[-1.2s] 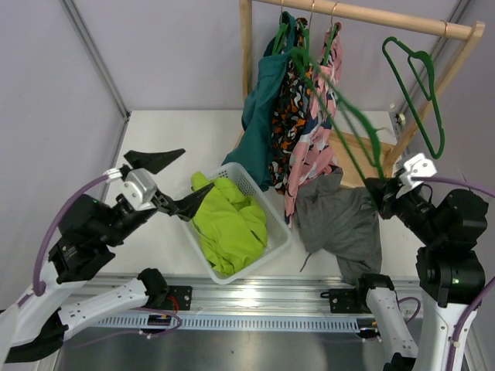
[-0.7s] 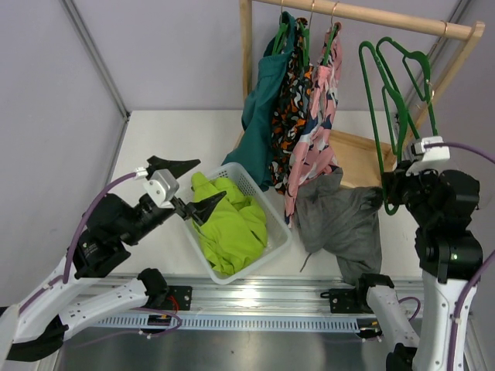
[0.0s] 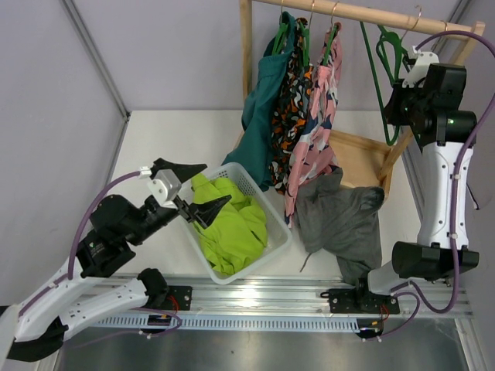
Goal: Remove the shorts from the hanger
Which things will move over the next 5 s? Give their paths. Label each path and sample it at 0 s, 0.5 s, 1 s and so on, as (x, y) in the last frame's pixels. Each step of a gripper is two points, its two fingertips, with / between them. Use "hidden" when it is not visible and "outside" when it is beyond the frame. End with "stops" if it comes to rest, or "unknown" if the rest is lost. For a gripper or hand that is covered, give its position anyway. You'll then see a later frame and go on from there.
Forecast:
green plastic hanger: (386, 77) (387, 84) (390, 87) (390, 85) (388, 86) stops
grey shorts: (342, 222) (342, 222) (342, 222) (342, 222) (342, 222) (342, 222) (342, 222) (342, 223) (322, 232) (302, 238) (279, 220)
robot's left gripper: (208, 165)/(231, 194) (214, 166)/(236, 194) (219, 167)/(241, 195) (223, 172)/(243, 200) (230, 182)/(248, 209) (240, 189)/(257, 215) (256, 194)/(269, 222) (250, 196)/(264, 224) (266, 197)/(277, 227) (329, 203)/(329, 212) (299, 184)/(300, 188)
robot's right gripper: (386, 111)/(386, 111) (373, 123)/(398, 121) (383, 160)/(421, 141) (330, 227)/(339, 200) (315, 217)/(324, 210) (316, 216)/(316, 216) (312, 213)/(326, 193) (311, 223)/(319, 215) (318, 205)/(318, 205) (313, 182)/(313, 182) (328, 165)/(354, 133)

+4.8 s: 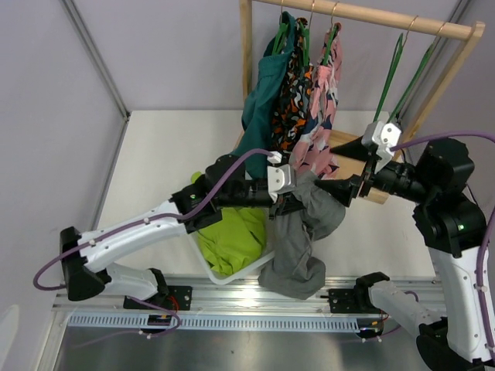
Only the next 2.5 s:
grey shorts: (302, 235) (231, 188) (227, 197) (224, 206) (224, 210) (224, 210)
robot's left gripper: (314, 200)/(315, 204) (232, 126)/(235, 130) (225, 132)/(228, 134) (225, 206)/(230, 207) (208, 193)/(231, 194) (182, 190)/(207, 194)
robot's right gripper: (316, 180)/(330, 150) (339, 160)/(370, 134) (334, 182)/(361, 162) (330, 204)/(355, 185) (336, 206)/(362, 193) (350, 198)/(381, 196)

